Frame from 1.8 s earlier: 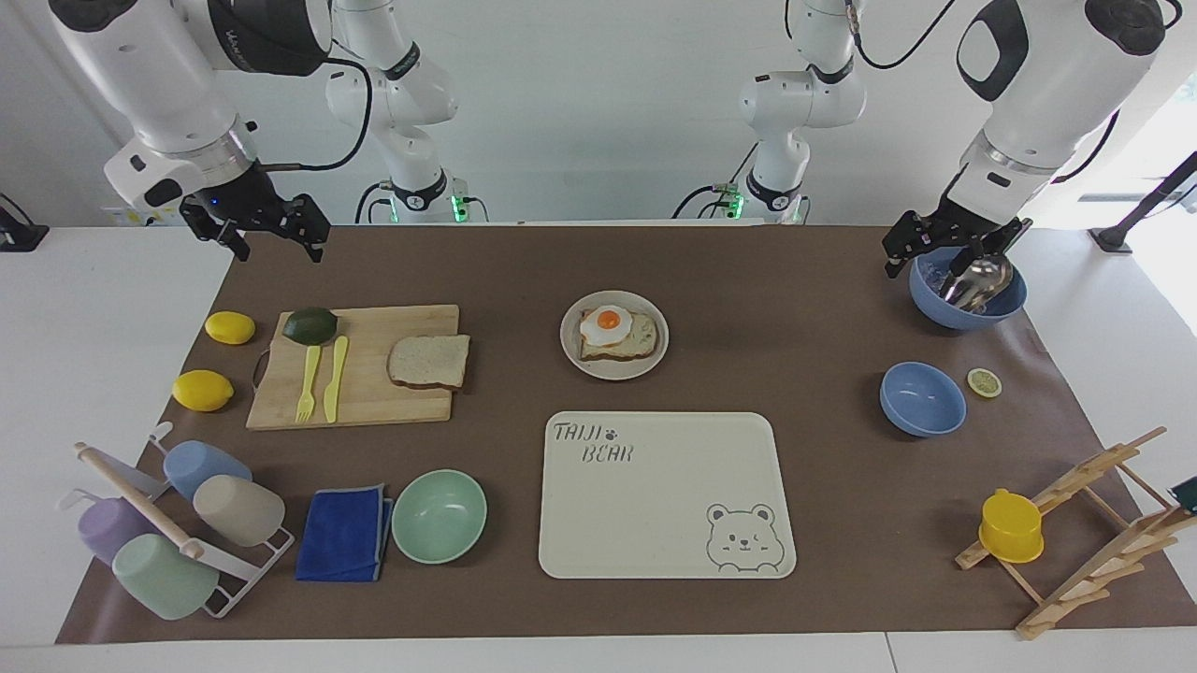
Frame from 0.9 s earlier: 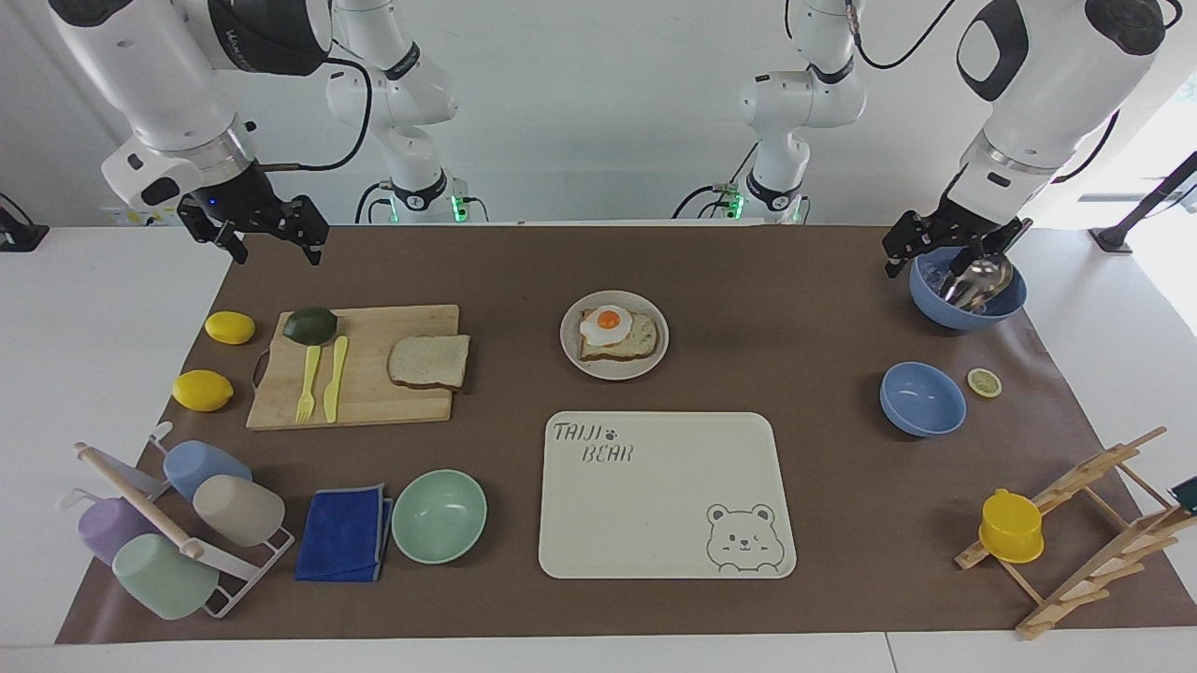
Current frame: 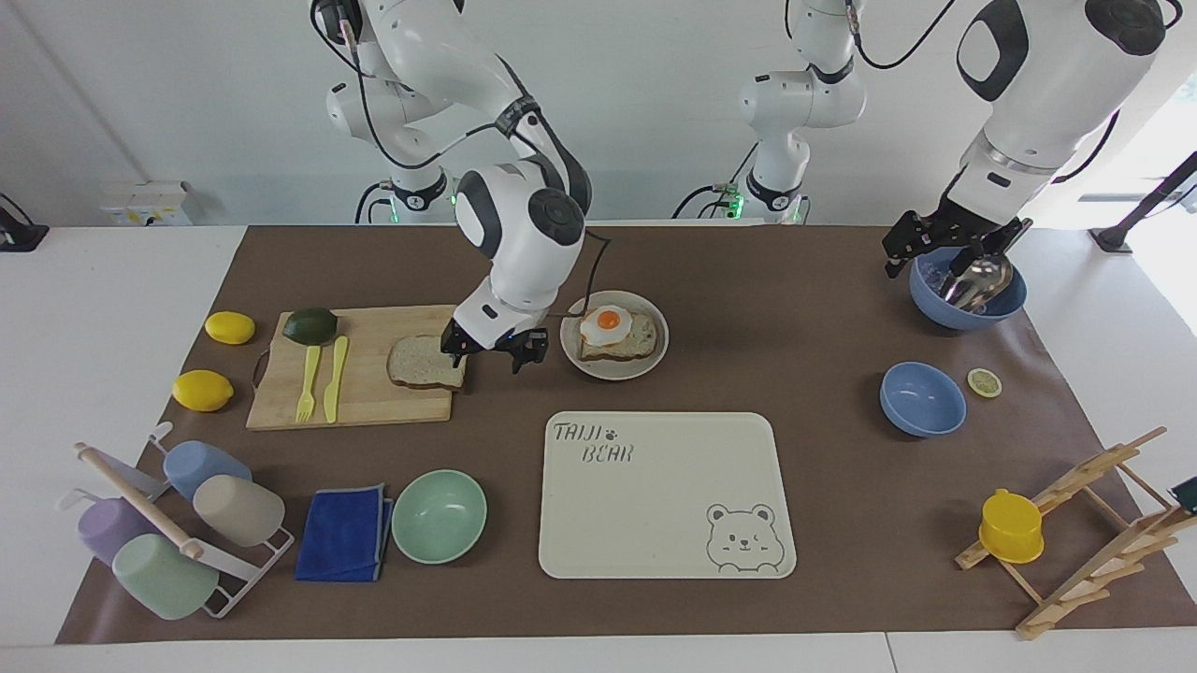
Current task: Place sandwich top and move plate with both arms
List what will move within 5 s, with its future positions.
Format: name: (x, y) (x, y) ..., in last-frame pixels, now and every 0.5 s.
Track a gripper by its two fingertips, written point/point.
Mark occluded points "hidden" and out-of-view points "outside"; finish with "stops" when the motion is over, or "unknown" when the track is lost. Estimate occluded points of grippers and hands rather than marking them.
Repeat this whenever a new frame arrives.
plain bread slice: (428, 361) (428, 361) (428, 361) (455, 361) (498, 356) (586, 336) (605, 336) stops
robot's left gripper: (896, 272)/(956, 270) (896, 272)/(956, 270) (896, 272)/(956, 270) (896, 272)/(956, 270) (896, 272)/(956, 270) (896, 272)/(956, 270) (896, 272)/(956, 270) (893, 271)/(954, 269) (883, 266)/(941, 264) (779, 294)/(829, 294) (683, 321)/(726, 322)
robot's right gripper: (456, 361)/(510, 367) (435, 368)/(484, 374) (430, 361)/(473, 366) (446, 359)/(460, 361) (519, 338)/(523, 339) (615, 313)/(618, 313) (619, 317)/(637, 316) (610, 309)/(650, 308) (442, 296)/(505, 300) (323, 274)/(390, 278) (308, 277)/(375, 278)

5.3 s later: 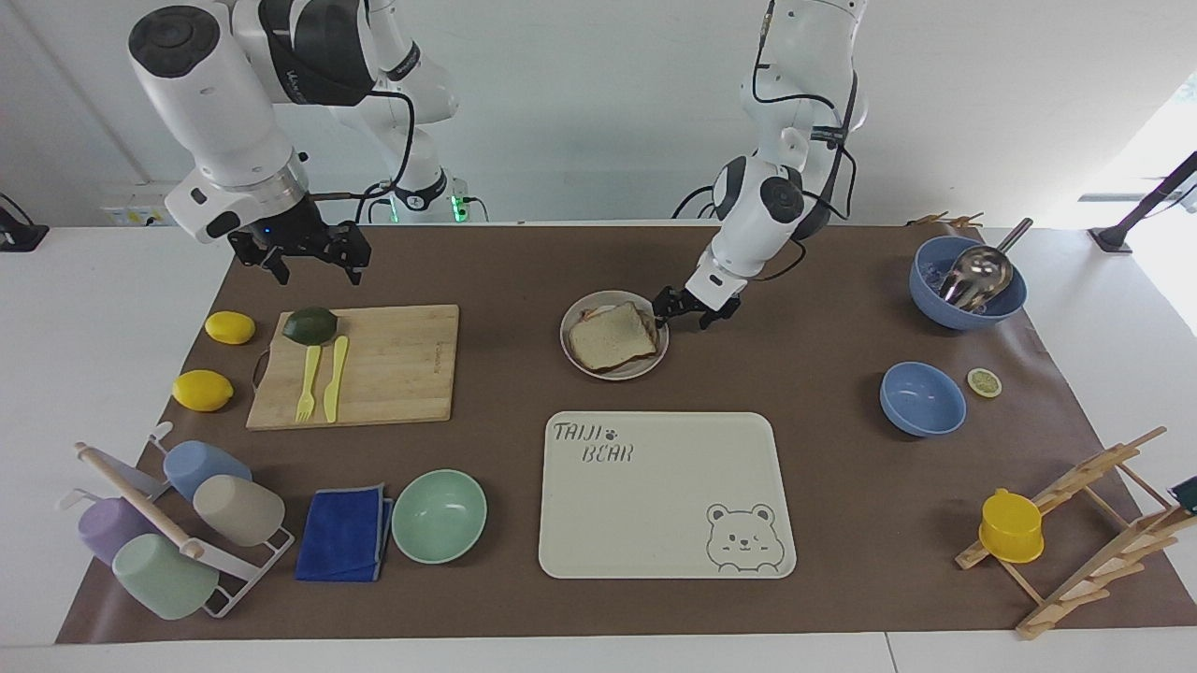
plain bread slice: (610, 338) (610, 338) (610, 338) (619, 339) (661, 365) (667, 468) (672, 494) stops
round beige plate: (613, 335) (613, 335) (613, 334) (623, 336) (663, 361) (667, 459) (670, 485) stops
bread slice with egg topping: (619, 336) (619, 336) (619, 336) (628, 337) (667, 361) (671, 459) (674, 485) stops
fried egg: hidden hidden hidden hidden (651, 346) (654, 442) (657, 468) stops
robot's left gripper: (660, 327)/(700, 328) (657, 331)/(684, 331) (658, 329)/(668, 330) (662, 329)/(663, 329) (725, 348)/(727, 348) (723, 446)/(724, 446) (727, 469)/(729, 469) (722, 470)/(736, 468) (816, 418)/(863, 412) (891, 313)/(947, 305) (872, 278)/(928, 272)
robot's right gripper: (287, 278)/(354, 279) (268, 276)/(335, 279) (263, 276)/(330, 278) (253, 274)/(321, 276) stops

